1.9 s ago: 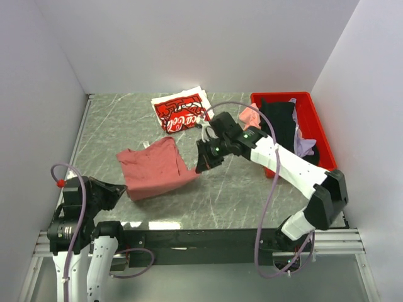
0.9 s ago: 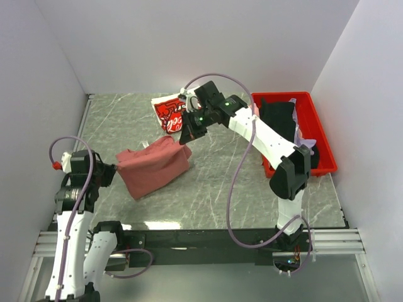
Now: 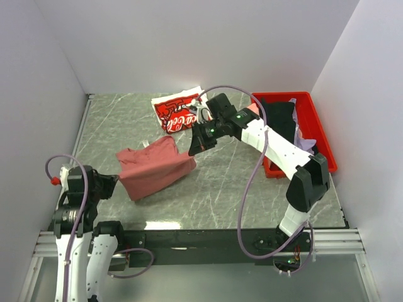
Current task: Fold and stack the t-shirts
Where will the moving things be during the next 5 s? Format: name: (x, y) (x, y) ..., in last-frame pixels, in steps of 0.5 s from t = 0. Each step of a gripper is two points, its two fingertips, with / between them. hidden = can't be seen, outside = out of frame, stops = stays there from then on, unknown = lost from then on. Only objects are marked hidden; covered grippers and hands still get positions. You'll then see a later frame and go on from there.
dusty red t-shirt: (156, 168) (152, 166) (151, 164) (151, 163) stops
robot's left gripper: (116, 176)/(116, 176) (109, 167)/(109, 167) (110, 156)/(110, 156) (110, 152)/(110, 152) (111, 153)/(112, 153) (106, 152)/(115, 133) (118, 155)/(128, 137) (121, 157)/(131, 140) (115, 152)/(126, 135) (114, 173)/(122, 157) (119, 169)/(124, 161)
robot's right gripper: (190, 154)/(190, 154) (178, 140)/(178, 140) (177, 135)/(177, 135) (174, 130)/(174, 130) (172, 133)/(172, 133) (168, 124)/(177, 125) (154, 137)/(164, 135) (155, 135)/(166, 136) (157, 132)/(170, 132) (168, 137)/(181, 135) (172, 147)/(182, 145)

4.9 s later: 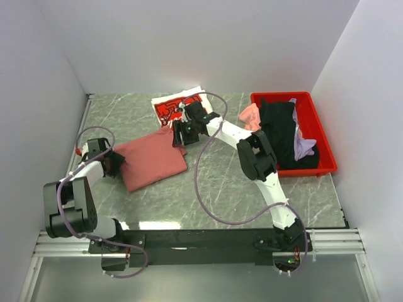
dusty red t-shirt: (151, 160) (151, 160) (152, 157) (158, 136) (168, 112) (180, 102) (183, 102) (184, 105) stops
robot's left gripper: (119, 170)/(124, 161) (124, 163)/(125, 161) (126, 154)/(127, 154) (131, 138)/(132, 138) (145, 112)/(145, 112) (157, 101)/(158, 101) (159, 107)/(160, 107) (153, 111)/(161, 103) (149, 105)/(162, 93) (157, 95)/(171, 84) (157, 108)/(171, 98)
robot's right gripper: (173, 146)/(183, 145) (169, 154)/(170, 153) (167, 149)/(169, 148) (166, 126)/(168, 126) (184, 97)/(185, 96) (196, 88)/(197, 88) (197, 92)/(198, 92) (196, 91)/(203, 91) (200, 88)/(212, 88) (192, 86)/(203, 87) (192, 95)/(202, 98)

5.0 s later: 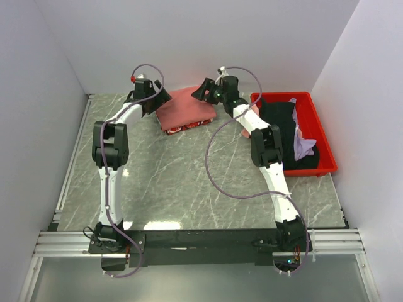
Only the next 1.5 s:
robot's left gripper: (157, 108)/(171, 98) (143, 98)/(159, 87) (113, 155)/(128, 139) (107, 165)/(119, 148)
robot's right gripper: (192, 95)/(202, 98) (201, 82)/(214, 84) (237, 139)/(253, 142) (255, 144)/(271, 148)

